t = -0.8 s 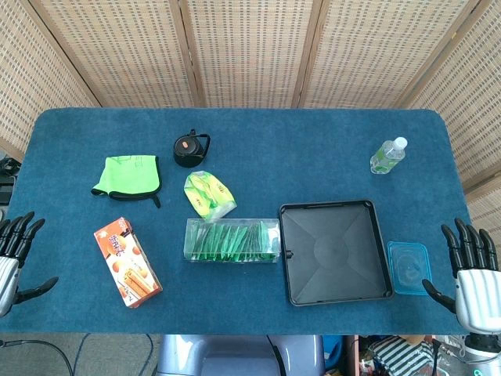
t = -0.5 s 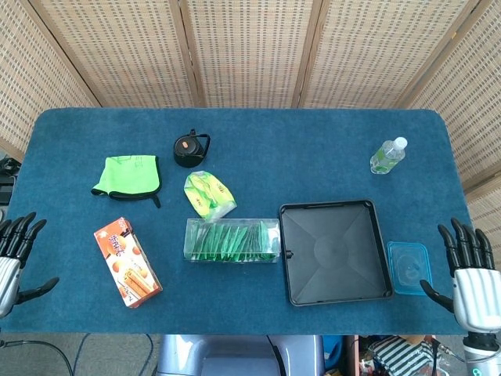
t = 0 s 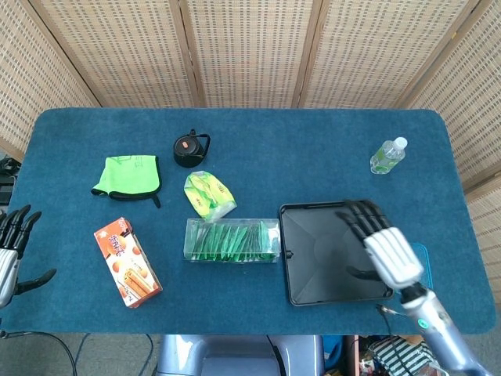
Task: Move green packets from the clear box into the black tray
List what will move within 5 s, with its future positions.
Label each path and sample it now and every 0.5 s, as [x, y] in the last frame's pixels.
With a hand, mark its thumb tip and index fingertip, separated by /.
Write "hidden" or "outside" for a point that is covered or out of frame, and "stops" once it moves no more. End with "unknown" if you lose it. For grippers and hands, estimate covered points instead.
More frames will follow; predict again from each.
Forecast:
clear plastic box with hinged lid: [232, 240] [232, 240] [232, 240] [232, 240] [231, 240] [231, 236] [232, 225] stops
left robot hand: [56, 270]/[41, 212] [54, 266]/[39, 208] [52, 263]/[36, 205] [51, 262]/[34, 204] [50, 262]/[32, 204] [48, 262]/[29, 204] [46, 262]/[26, 203] [45, 262]/[26, 204] [49, 263]/[30, 205] stops
right robot hand: [347, 269]/[336, 212] [291, 265]/[268, 219] [255, 261]/[227, 221] [250, 257]/[225, 220] [245, 248]/[223, 217] [240, 224]/[223, 195] [248, 197]/[237, 170] [251, 209]/[236, 180] [249, 234]/[239, 217] [248, 239]/[240, 226] [248, 241]/[240, 227]

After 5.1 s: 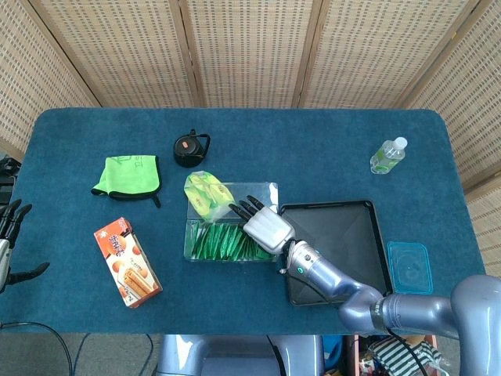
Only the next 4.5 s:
green packet: [247, 242] [245, 244] [244, 246] [244, 246] [245, 242] [258, 231] [304, 224] [321, 228] [325, 232] [323, 232]
green packet: [251, 242] [249, 244] [248, 246] [247, 246] [247, 243] [259, 232] [307, 226] [337, 242] [352, 255] [353, 255]
left robot hand: [49, 263]/[31, 204] [49, 263]/[31, 204] [49, 263]/[31, 204] [49, 263]/[31, 205] [49, 264]/[32, 205] [50, 265]/[33, 206] [52, 267]/[35, 208] [54, 268]/[38, 209] [56, 270]/[42, 211] [59, 272]/[46, 214]
right robot hand: [247, 241]/[240, 227] [248, 240]/[241, 229] [248, 239]/[243, 231] [248, 238]/[243, 232] [249, 235]/[243, 227] [264, 222]/[258, 211] [315, 215]/[311, 205] [351, 230]/[339, 195] [378, 249]/[370, 195] [391, 260]/[397, 206]

